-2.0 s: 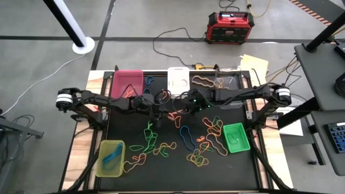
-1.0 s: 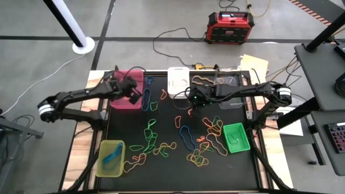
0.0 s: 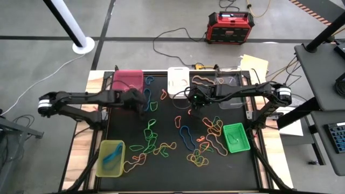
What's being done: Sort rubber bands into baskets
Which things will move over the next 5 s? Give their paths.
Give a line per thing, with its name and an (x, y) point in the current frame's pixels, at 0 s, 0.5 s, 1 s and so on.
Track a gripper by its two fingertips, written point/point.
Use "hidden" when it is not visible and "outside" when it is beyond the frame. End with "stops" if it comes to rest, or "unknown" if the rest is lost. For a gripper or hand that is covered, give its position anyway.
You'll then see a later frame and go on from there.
green rubber band: (151, 124) (151, 124) (151, 124) hidden hidden (167, 117) hidden hidden hidden hidden hidden
left gripper: (146, 102)/(144, 96) (152, 116)/(152, 109) (153, 123)/(153, 116) (153, 123)/(153, 120) (157, 119)/(158, 117) (163, 115)/(163, 113) (165, 114)/(165, 111) (166, 115)/(166, 110) (166, 116)/(166, 108) (161, 111)/(161, 102) (160, 110)/(161, 101)
right gripper: (190, 106)/(188, 99) (190, 106)/(188, 99) (190, 107)/(188, 100) (190, 108)/(188, 101) (184, 112)/(182, 104) (177, 116)/(175, 109) (174, 117)/(173, 111) (173, 117)/(173, 113) (173, 116)/(173, 115) (204, 120)/(204, 119) (229, 129)/(227, 127)

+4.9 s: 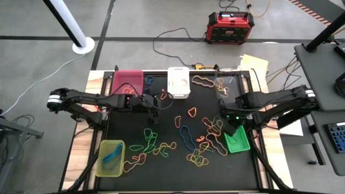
large beige rubber band: (217, 144) (217, 144) (217, 144) (217, 144) (217, 144) (217, 144) (217, 144) (217, 144) (212, 140) (189, 116) (177, 83)
left gripper: (160, 110)/(161, 101) (160, 110)/(161, 101) (160, 110)/(160, 102) (149, 133)/(153, 126) (144, 142)/(150, 135) stops
right gripper: (227, 127)/(227, 126) (231, 133)/(227, 129) (226, 130)/(222, 124) (214, 134)/(209, 128) (210, 138)/(205, 132) (210, 140)/(206, 134) (209, 139)/(207, 135) (209, 138)/(207, 136) (206, 134)/(205, 133) (191, 113)/(191, 111) (180, 77)/(180, 76)

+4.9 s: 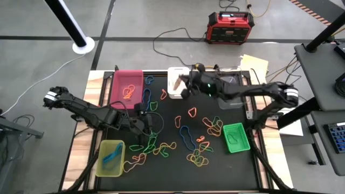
left gripper: (144, 140)/(150, 133) (144, 139)/(150, 132) (144, 138)/(150, 132) (145, 139)/(151, 132) (147, 140)/(152, 134) (150, 141)/(154, 134) (151, 140)/(155, 134) (152, 138)/(155, 135) stops
right gripper: (180, 77)/(180, 76) (177, 75)/(177, 74) (176, 75)/(177, 71) (178, 79)/(179, 72) (185, 89)/(185, 82) (191, 100)/(190, 92) (195, 105)/(193, 97) stops

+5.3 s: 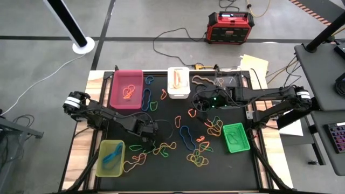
green rubber band: hidden hidden (165, 118) (169, 114) (174, 115) (187, 120) hidden hidden (231, 141) stops
left gripper: (153, 137)/(154, 136) (158, 127)/(158, 126) (163, 118)/(163, 117) (166, 115)/(166, 113) (165, 117)/(166, 110) (161, 116)/(162, 108) (161, 116)/(162, 108) (161, 115)/(162, 107) (167, 118)/(168, 110) (174, 123)/(176, 115) (176, 124)/(178, 118)
right gripper: (196, 106)/(195, 98) (188, 112)/(187, 104) (180, 117)/(178, 110) (173, 116)/(172, 110) (176, 114)/(176, 113) (195, 118)/(194, 117) (225, 132)/(224, 130) (231, 137)/(226, 131) (216, 128)/(212, 121) (211, 125)/(208, 118) (211, 125)/(208, 118)

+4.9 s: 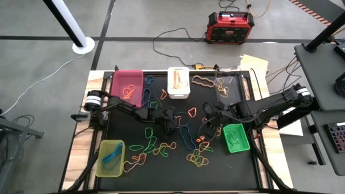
orange triangular rubber band: (192, 112) (192, 112) (192, 112) (192, 112) (192, 112) (192, 112) (192, 112) hidden hidden (176, 117) (174, 117)
left gripper: (176, 124)/(178, 117) (176, 121)/(177, 120) (161, 109)/(162, 108) (151, 101)/(150, 98) (141, 93)/(139, 89) (134, 87)/(131, 82) (142, 92)/(139, 85) (146, 96)/(144, 88) (147, 97)/(145, 89) (150, 105)/(150, 97) (155, 112)/(155, 105)
right gripper: (211, 125)/(208, 118) (211, 125)/(208, 118) (211, 125)/(208, 118) (211, 125)/(207, 118) (211, 125)/(207, 118) (208, 123)/(205, 116) (196, 116)/(194, 109) (191, 116)/(189, 109) (190, 114)/(189, 111) (183, 115)/(183, 114) (177, 117)/(176, 115)

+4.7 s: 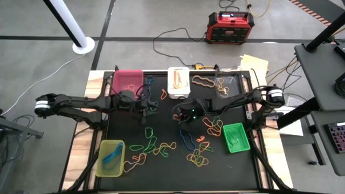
orange triangular rubber band: (176, 117) (173, 117) (170, 116) (167, 116) hidden hidden hidden hidden (135, 87) stops
left gripper: (153, 111)/(153, 103) (157, 113)/(157, 107) (160, 114)/(160, 111) (164, 116)/(164, 115) (149, 95)/(149, 94) (143, 90)/(140, 86) (139, 86)/(134, 80) (148, 94)/(146, 87) (154, 100)/(153, 92) (155, 102)/(155, 94) (157, 103)/(157, 95)
right gripper: (178, 117)/(178, 116) (176, 117)/(175, 114) (173, 118)/(172, 113) (171, 118)/(170, 111) (181, 109)/(180, 101) (181, 110)/(180, 102) (182, 112)/(180, 104) (194, 129)/(191, 122) (200, 139)/(197, 132) (201, 141)/(198, 135) (201, 140)/(199, 137)

